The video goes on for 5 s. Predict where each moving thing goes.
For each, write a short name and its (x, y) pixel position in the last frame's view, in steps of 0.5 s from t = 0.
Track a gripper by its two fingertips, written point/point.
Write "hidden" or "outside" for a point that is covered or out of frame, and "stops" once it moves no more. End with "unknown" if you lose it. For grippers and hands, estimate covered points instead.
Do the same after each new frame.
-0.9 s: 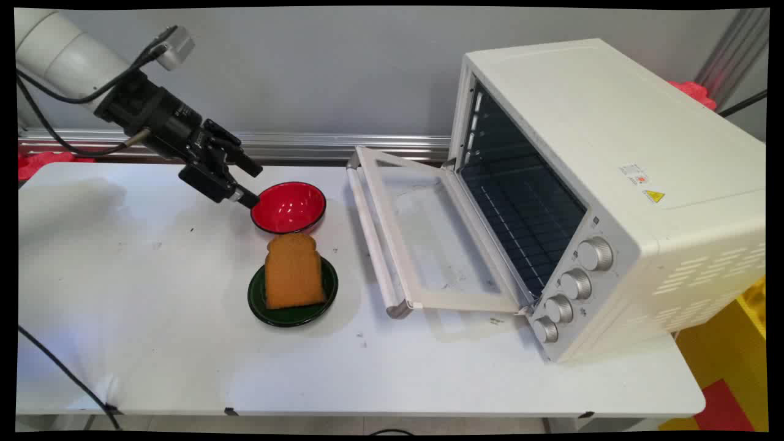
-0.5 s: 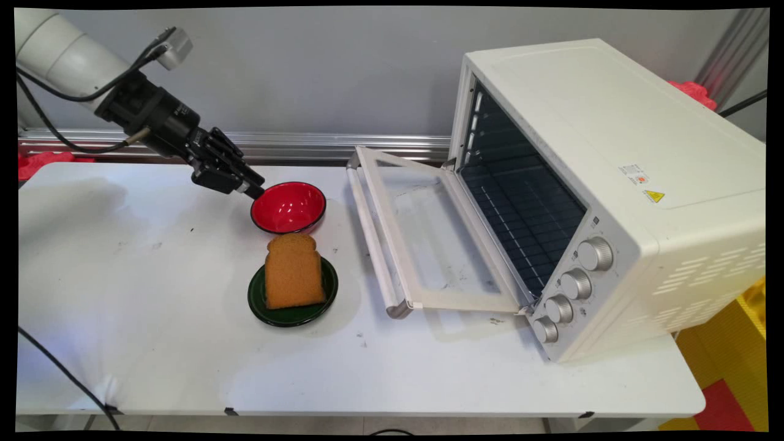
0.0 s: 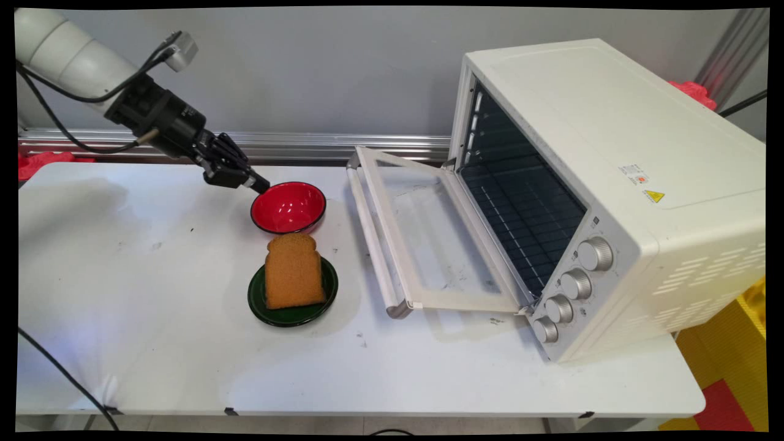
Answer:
black robot gripper: (265, 190)/(268, 185) (289, 194)/(292, 190) (315, 208)/(319, 204) (338, 224)/(340, 219) (350, 234)/(354, 229) (360, 241)/(363, 236) (364, 244)/(368, 239) (368, 246)/(372, 241) (374, 240)/(378, 235) (380, 229)/(383, 225) (387, 216)/(389, 213)

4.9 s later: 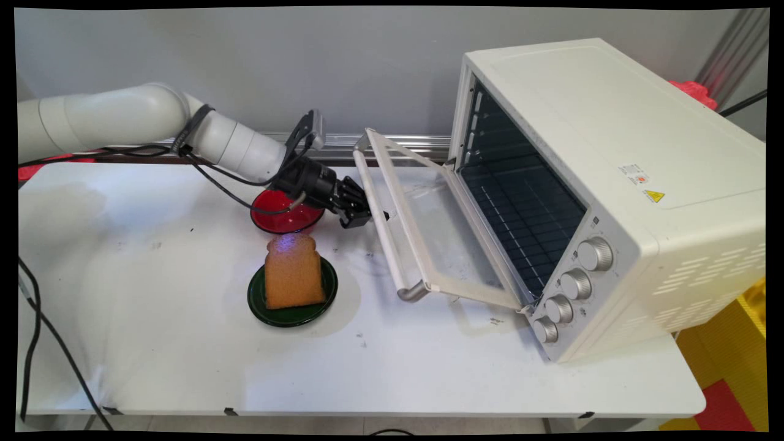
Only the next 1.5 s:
toaster oven glass door: (436, 221) (442, 215) (451, 208) (463, 201)
black robot gripper: (386, 218)/(388, 214) (392, 205)/(395, 201) (404, 193)/(406, 188) (416, 183)/(419, 178)

